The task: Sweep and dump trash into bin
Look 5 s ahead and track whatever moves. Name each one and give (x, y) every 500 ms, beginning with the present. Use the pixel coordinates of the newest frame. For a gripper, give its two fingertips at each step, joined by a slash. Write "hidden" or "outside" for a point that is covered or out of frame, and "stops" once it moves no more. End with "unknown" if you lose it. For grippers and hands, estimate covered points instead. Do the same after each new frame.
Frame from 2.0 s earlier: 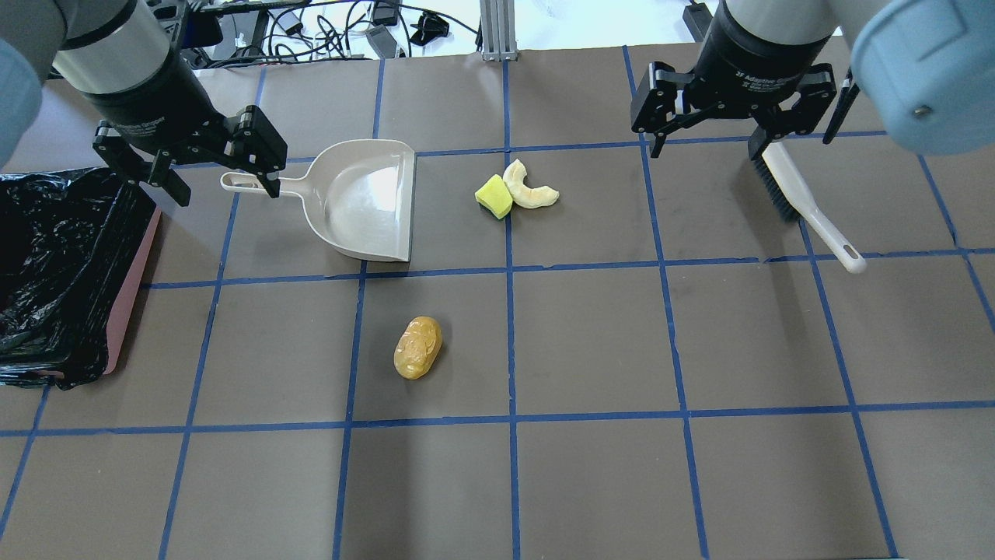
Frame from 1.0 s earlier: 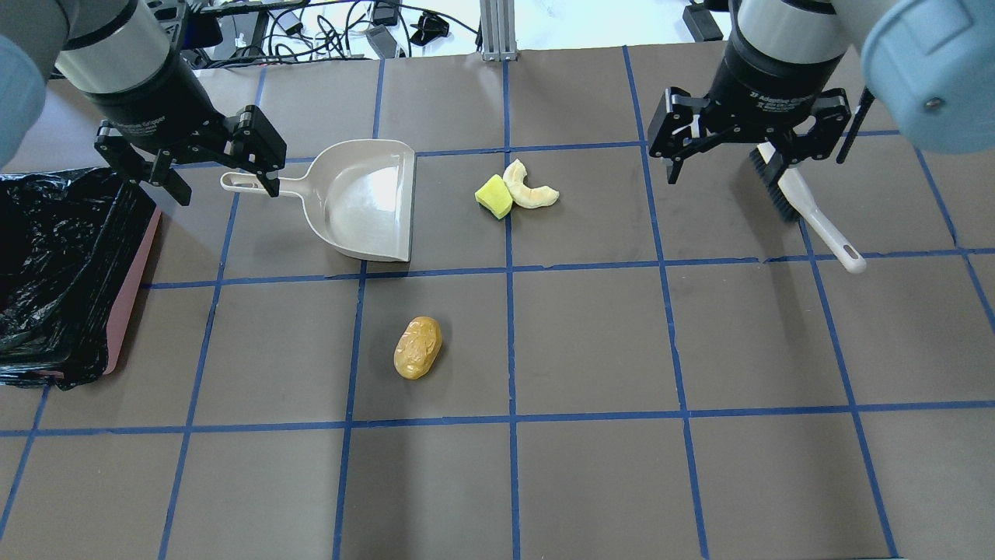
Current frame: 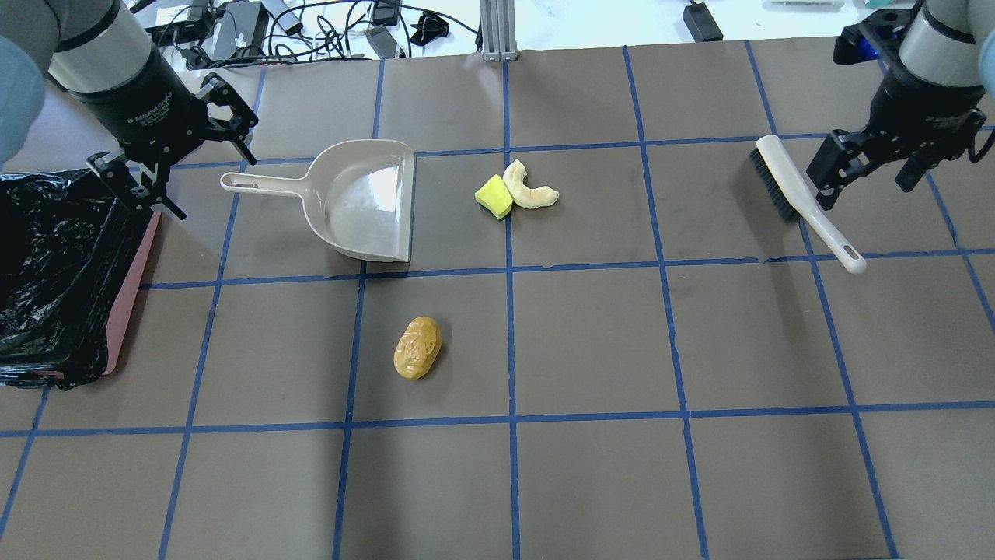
beige dustpan: (345, 198) (345, 198) (345, 198) (345, 198) (345, 198) (345, 198) (345, 198) (356, 188) (362, 190) stops
white hand brush with black bristles: (802, 198) (802, 198) (802, 198) (802, 198) (802, 198) (802, 198) (798, 196) (798, 181) (758, 176) (708, 181) (663, 191)
robot's left gripper: (186, 212)/(250, 164) (198, 219)/(237, 164) (221, 195)/(240, 143) (245, 203)/(255, 155) (256, 204)/(263, 157) (262, 205)/(267, 159) (253, 207)/(258, 171) (270, 187)/(271, 171) (269, 180)/(273, 163) (274, 178)/(280, 161) (279, 175)/(283, 159)
robot's right gripper: (820, 203)/(895, 187) (832, 231)/(891, 214) (830, 265)/(880, 246) (830, 273)/(874, 257) (830, 271)/(867, 258) (830, 268)/(861, 257) (841, 263)/(857, 258) (854, 243)/(871, 237) (792, 244)/(811, 238) (725, 248)/(744, 242) (645, 262)/(664, 261)

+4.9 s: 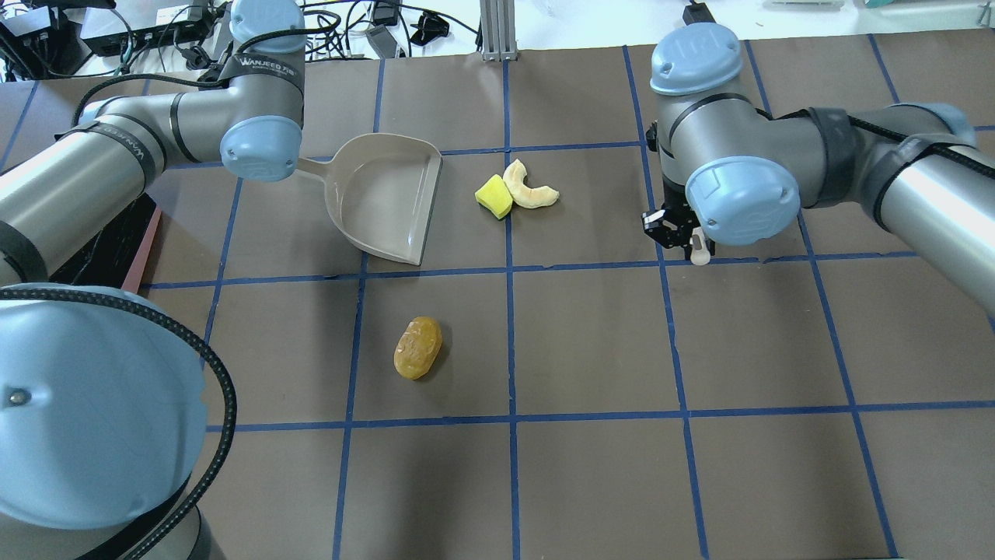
white hand brush with black bristles: (678, 190) (617, 193) (565, 193) (551, 196) (532, 195) (508, 180) (483, 166) (459, 153) (479, 167) (499, 182) (515, 206)
yellow sponge piece: (494, 196) (494, 196) (494, 196) (492, 198) (480, 201) (458, 205) (436, 208) (415, 211) (414, 208) (413, 204) (399, 204)
pale curved bread piece: (529, 188) (529, 188) (528, 188) (522, 185) (506, 186) (477, 180) (448, 174) (420, 168) (420, 165) (421, 162) (411, 166)
robot's left gripper: (278, 174)/(282, 158) (278, 176)/(282, 160) (276, 176)/(280, 160) (277, 178)/(281, 162) (280, 178)/(283, 162) (282, 177)/(285, 161) (284, 177)/(287, 161) (285, 178)/(288, 162) (292, 180)/(295, 164) (285, 200)/(288, 184) (288, 206)/(290, 190)
robot's right gripper: (665, 260)/(684, 258) (598, 264)/(617, 266) (548, 257)/(565, 262) (534, 261)/(552, 264) (510, 259)/(527, 263) (468, 254)/(485, 257) (428, 233)/(444, 240) (441, 211)/(457, 217) (489, 228)/(506, 230) (510, 244)/(527, 243) (514, 260)/(531, 259)

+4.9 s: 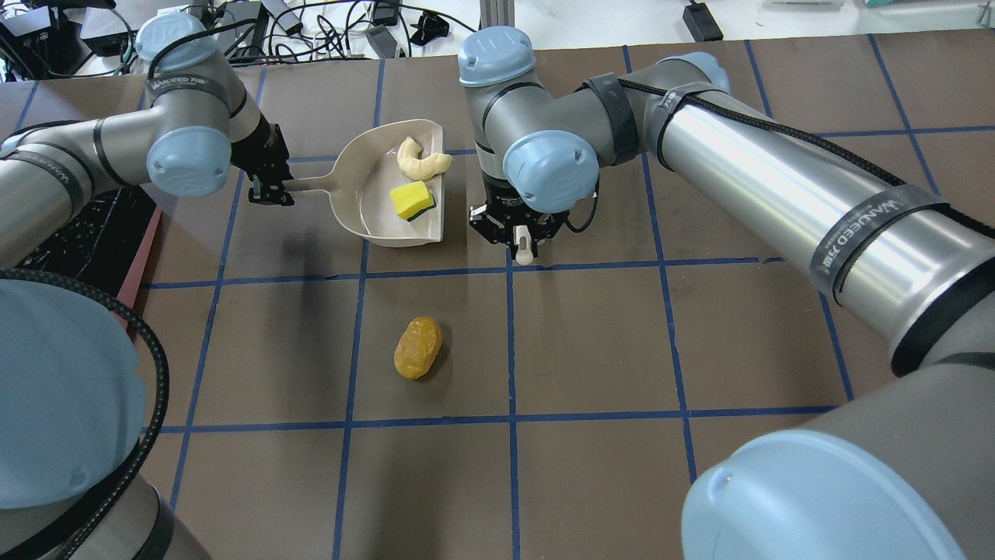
beige dustpan: (376, 184) (343, 204) (311, 224) (290, 246) (286, 263) (318, 293) (333, 307) (339, 313) (339, 312) (341, 316) (339, 298)
white hand brush with black bristles: (515, 193) (517, 247) (520, 302) (497, 350) (477, 374) (446, 380) (422, 375) (402, 365) (391, 353) (418, 345) (493, 296)
yellow sponge piece: (412, 201) (358, 215) (305, 229) (279, 245) (275, 260) hidden hidden hidden hidden (325, 316) (323, 295)
pale curved bread piece: (421, 160) (379, 183) (338, 206) (315, 226) (308, 240) hidden hidden hidden hidden (355, 296) (357, 274)
orange-brown potato-like lump: (418, 347) (418, 347) (418, 347) hidden hidden hidden hidden hidden hidden (355, 344) (353, 321)
robot's left gripper: (290, 205)/(292, 188) (277, 213)/(280, 197) (219, 235)/(225, 219) (187, 245)/(193, 228) (185, 275)/(190, 255) (215, 303)/(219, 283) (234, 320)/(238, 300) (236, 321)/(240, 302) (235, 317)/(239, 297) (235, 315)/(239, 295) (241, 309)/(247, 289)
robot's right gripper: (516, 255)/(533, 254) (513, 289)/(532, 288) (501, 354)/(519, 356) (450, 409)/(468, 414) (411, 448)/(429, 455) (380, 455)/(397, 463) (374, 452)/(391, 458) (369, 437)/(387, 441) (376, 427)/(395, 426) (417, 427)/(435, 426) (485, 379)/(504, 383)

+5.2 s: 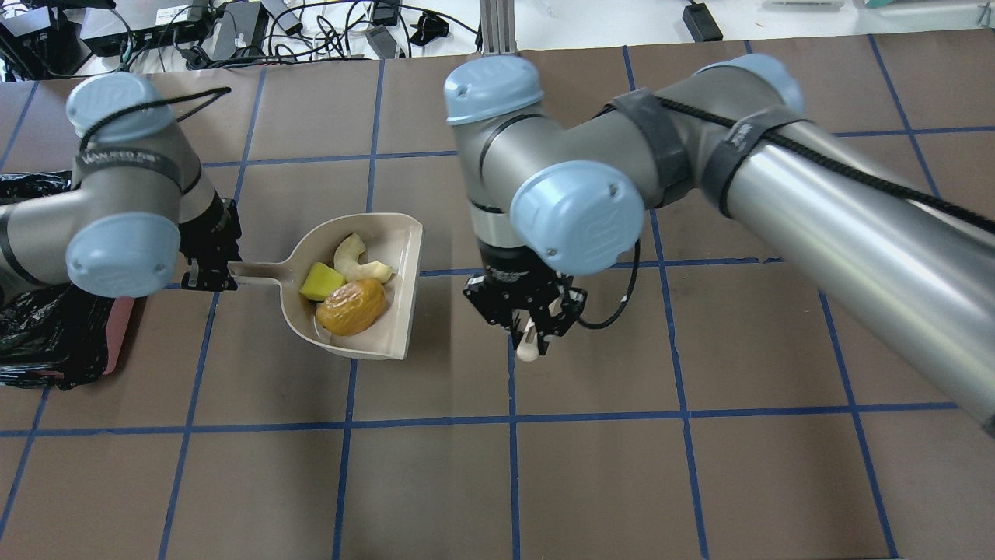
beige dustpan: (337, 285) (296, 227) (155, 234) (34, 246) (0, 229) (0, 214) (0, 200) (0, 186) (0, 171) (0, 136) (0, 125)
white hand brush with black bristles: (524, 268) (628, 212) (724, 183) (798, 163) (810, 185) (812, 185) (810, 186) stops
yellow sponge piece: (322, 283) (281, 227) (138, 227) (14, 232) hidden hidden hidden hidden hidden hidden (42, 255)
pale curved bread piece: (359, 261) (323, 204) (182, 207) (61, 215) (7, 220) (17, 194) (18, 188) (16, 189) (14, 189) (19, 209) (41, 300)
orange-brown potato-like lump: (351, 306) (310, 251) (151, 261) (14, 277) hidden (0, 236) (0, 237) (0, 239) (0, 237) (31, 262) (7, 335)
robot's left gripper: (231, 287)/(237, 268) (150, 215)/(157, 195) (4, 226)/(15, 204) outside outside outside outside outside outside outside outside
robot's right gripper: (521, 349)/(541, 352) (667, 276)/(689, 275) (779, 237)/(798, 234) (833, 244)/(851, 242) (835, 257)/(853, 255) (835, 256)/(853, 254) (828, 253)/(846, 252) (825, 253)/(842, 251) (814, 248)/(858, 244) (832, 185)/(899, 176) (867, 121)/(950, 108)

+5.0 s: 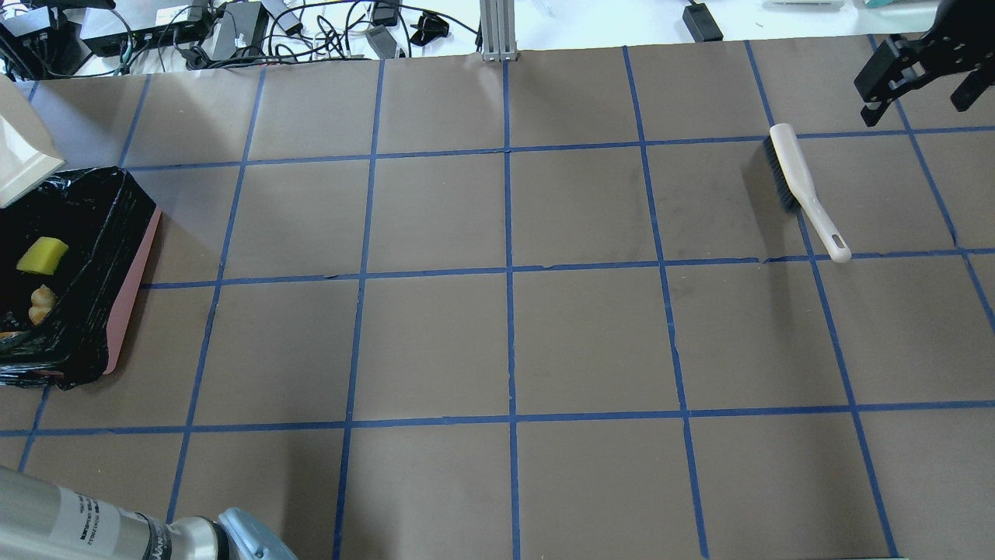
beige dustpan: (0, 124) (25, 142) (75, 154) (184, 174) (250, 186) (316, 191) (324, 187) (331, 186) stops
robot's left gripper: outside outside outside/(9, 52) (93, 129)/(105, 110) (178, 174)/(186, 156) (220, 191)/(224, 175) (232, 189)/(235, 173) (246, 187)/(249, 171) (243, 187)/(247, 171) (251, 192)/(259, 153) (248, 159)/(282, 117)
robot's right gripper: (867, 121)/(950, 108) (801, 112)/(891, 110) (708, 111)/(791, 113) (708, 71)/(791, 63) (726, 65)/(810, 58) (729, 67)/(813, 60) stops

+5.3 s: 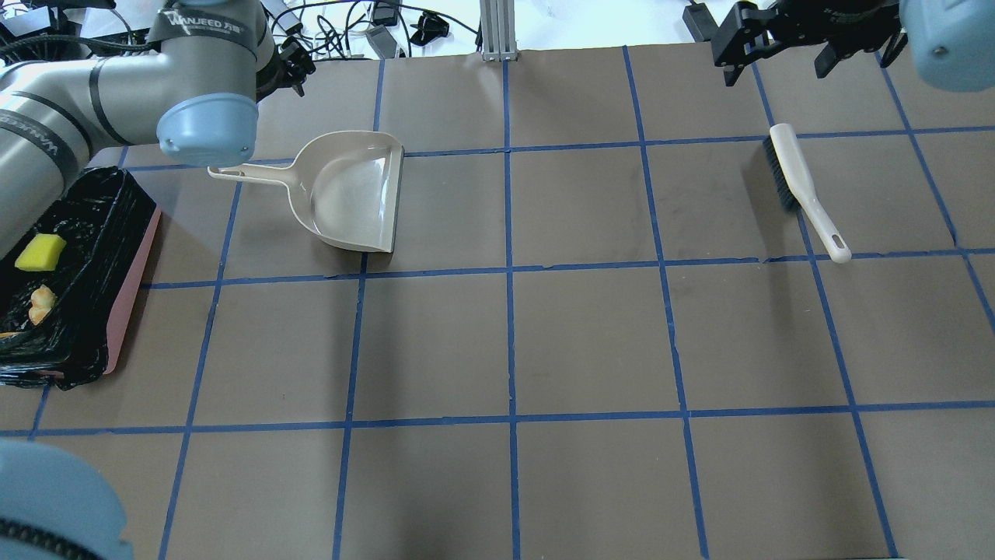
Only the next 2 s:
robot's left gripper: (249, 130)/(298, 93) (256, 119)/(323, 99) (246, 165)/(323, 153) (222, 185)/(305, 186) (224, 175)/(302, 181)
robot's right gripper: (730, 78)/(813, 72) (723, 75)/(807, 74) (701, 75)/(784, 82) (689, 86)/(770, 94) (691, 89)/(773, 96)

